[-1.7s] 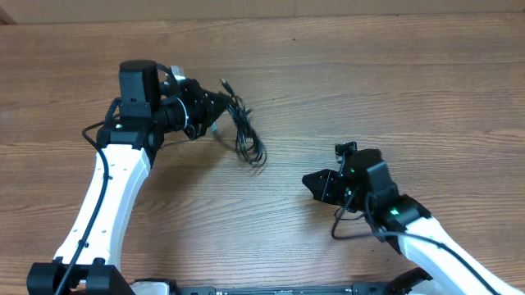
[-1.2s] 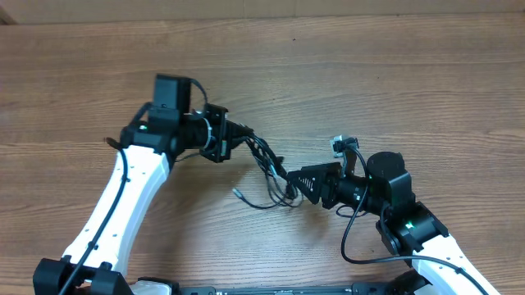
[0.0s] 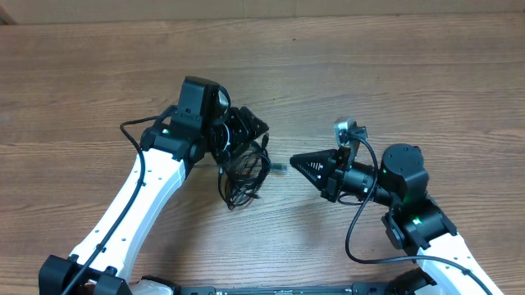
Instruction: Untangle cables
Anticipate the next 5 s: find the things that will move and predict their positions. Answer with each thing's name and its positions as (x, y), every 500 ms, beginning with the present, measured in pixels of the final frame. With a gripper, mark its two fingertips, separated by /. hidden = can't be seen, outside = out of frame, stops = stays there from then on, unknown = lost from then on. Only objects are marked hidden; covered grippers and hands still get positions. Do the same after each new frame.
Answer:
long black cable: (244, 174) (244, 171) (244, 171) (244, 171) (244, 171) (244, 171) (244, 171) (244, 171) (243, 169) (240, 157) (255, 150)
looped black USB cable: (244, 174) (244, 173) (244, 173) (244, 173) (244, 173) (244, 173) (244, 173) (244, 173) (243, 171) (240, 159) (254, 154)
robot's left gripper: (250, 145)/(266, 128) (219, 173)/(243, 157) (207, 163)/(232, 151) (178, 172)/(207, 156) (209, 169)/(234, 157) (238, 158)/(267, 153) (228, 164)/(254, 161) (208, 164)/(236, 159) (216, 159)/(233, 155) (225, 144)/(225, 144) (256, 120)/(256, 120)
robot's right gripper: (293, 160)/(294, 159) (294, 168)/(307, 164) (305, 166)/(331, 161) (331, 155)/(359, 149) (328, 155)/(355, 152) (322, 160)/(349, 163) (321, 162)/(348, 167) (321, 162)/(348, 167) (321, 162)/(348, 166) (317, 165)/(342, 169) (297, 177)/(314, 171)

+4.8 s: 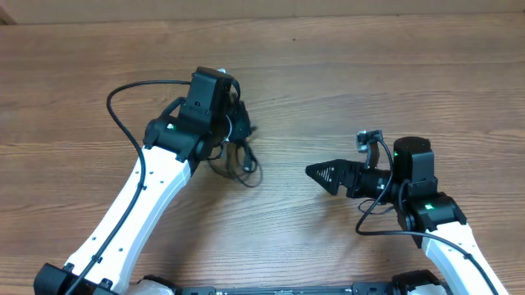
long black cable: (238, 149) (280, 151) (297, 154) (307, 146) (290, 145) (275, 136) (290, 124) (300, 124) (313, 125) (317, 126) (327, 133)
looped black USB cable: (238, 152) (278, 155) (295, 159) (307, 153) (290, 151) (274, 140) (288, 128) (298, 128) (312, 129) (319, 131) (328, 140)
robot's left gripper: (241, 119)/(241, 119) (282, 128)/(282, 128) (301, 144)/(301, 145) (295, 142)/(295, 142) (263, 142)/(264, 142) (273, 122)/(273, 122) (301, 111)/(302, 111) (314, 115)/(314, 115) (321, 120)/(321, 120) (252, 92)/(252, 92) (225, 79)/(225, 79)
robot's right gripper: (307, 172)/(327, 170) (291, 166)/(310, 160) (301, 142)/(307, 146) (314, 144)/(314, 144) (365, 132)/(365, 132) (376, 138)/(384, 144) (320, 157)/(332, 155) (297, 138)/(311, 135) (307, 126)/(322, 133) (362, 133)/(378, 148) (390, 134)/(411, 150)

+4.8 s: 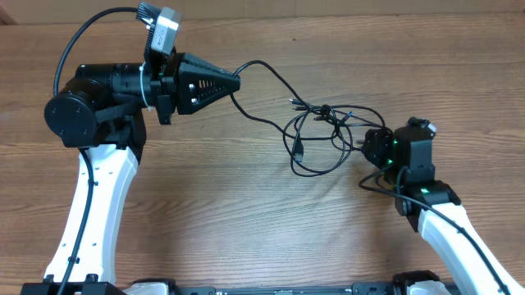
long black cable: (316, 127) (351, 144) (369, 153) (369, 153) (368, 159) (349, 156) (319, 142) (305, 136) (288, 151) (278, 150) (270, 147)
looped black USB cable: (320, 134) (345, 152) (358, 161) (358, 161) (351, 166) (333, 165) (311, 157) (301, 157) (285, 164) (274, 167) (266, 167)
robot's left gripper: (237, 84)/(237, 84) (156, 57)/(156, 57) (187, 60)/(187, 60) (251, 80)/(259, 77) (244, 88)/(260, 85) (253, 96)/(276, 95) (276, 108)/(309, 115) (299, 118)/(328, 119) (271, 144)/(290, 143) (265, 142)/(279, 142) (243, 133)/(257, 133)
robot's right gripper: (371, 134)/(388, 147) (424, 138)/(443, 159) (376, 126)/(400, 134) (355, 116)/(380, 119) (354, 138)/(358, 138) (330, 107)/(330, 107) (318, 98)/(318, 98) (321, 81)/(321, 81) (443, 20)/(443, 20) (461, 42)/(467, 45) (322, 112)/(348, 106)

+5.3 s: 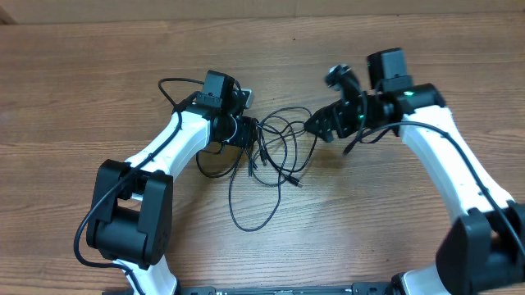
long black cable: (267, 147) (267, 147) (267, 147) (267, 147) (271, 133) (307, 134) (345, 125) (335, 110) (339, 131) (331, 139) (331, 139)
looped black USB cable: (264, 167) (264, 167) (264, 167) (264, 167) (264, 167) (264, 167) (249, 157) (238, 124) (247, 127) stops
robot's left gripper: (244, 135)/(256, 137) (239, 130)/(266, 141) (232, 129)/(258, 141) (230, 134)/(255, 146) (230, 134)/(260, 142) (255, 144)/(279, 150) (219, 138)/(225, 138) (157, 117)/(193, 104) (173, 123)/(202, 100) (198, 127)/(216, 94) (206, 128)/(225, 94)
robot's right gripper: (306, 128)/(329, 114) (285, 147)/(302, 126) (273, 147)/(285, 123) (268, 137)/(269, 136) (295, 75)/(295, 75) (439, 44)/(439, 44) outside outside outside (462, 89)/(490, 118) (340, 119)/(366, 139)

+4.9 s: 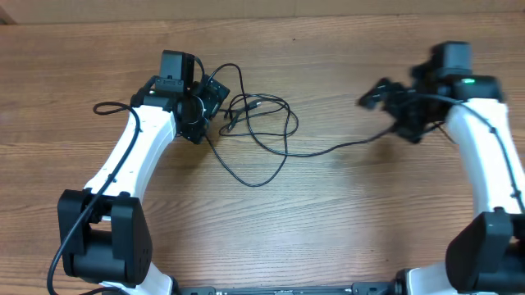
long black cable: (331, 139) (331, 139) (331, 143) (365, 153) (438, 165) (451, 168) (451, 168) (451, 168) (448, 166) (434, 155) (411, 134)
looped black USB cable: (249, 129) (249, 129) (249, 129) (257, 136) (286, 148) (287, 147) (287, 147) (287, 147) (288, 147) (286, 139) (276, 124)
robot's left gripper: (206, 128)/(225, 94) (206, 128)/(225, 94) (206, 129)/(225, 95) (206, 132)/(224, 98) (192, 130)/(215, 99) (191, 130)/(217, 103) (237, 120)/(271, 114) (290, 87)/(314, 118) (301, 103)/(303, 106) (260, 83)/(260, 83) (246, 79)/(247, 79)
robot's right gripper: (357, 106)/(387, 128) (314, 141)/(333, 161) (314, 160)/(319, 167) (384, 177)/(384, 177) (490, 191)/(490, 191) outside outside (480, 108)/(495, 128) (467, 108)/(482, 126) (420, 101)/(438, 118) (345, 117)/(364, 140)

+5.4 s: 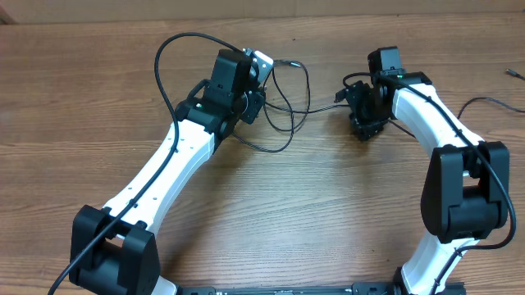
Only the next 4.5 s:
long black cable: (392, 116) (392, 116) (418, 120) (500, 199) hidden hidden hidden hidden hidden (513, 135)
looped black USB cable: (268, 111) (268, 111) (268, 116) (227, 107) (235, 109) (239, 111) (236, 114) (234, 116) stops
robot's left gripper: (249, 89)/(249, 89) (253, 91)/(253, 91) (231, 97)/(231, 97) (168, 98)/(169, 98) (200, 101)/(200, 101) (229, 104)/(229, 104) (220, 113)/(252, 109) (219, 114)/(252, 108) (192, 112)/(228, 103) (172, 130)/(208, 114)
robot's right gripper: (338, 103)/(353, 130) (345, 108)/(350, 118) (409, 123)/(409, 123) outside outside outside (455, 8)/(492, 25) (361, 25)/(398, 32) (299, 68)/(331, 71) (232, 86)/(251, 97)

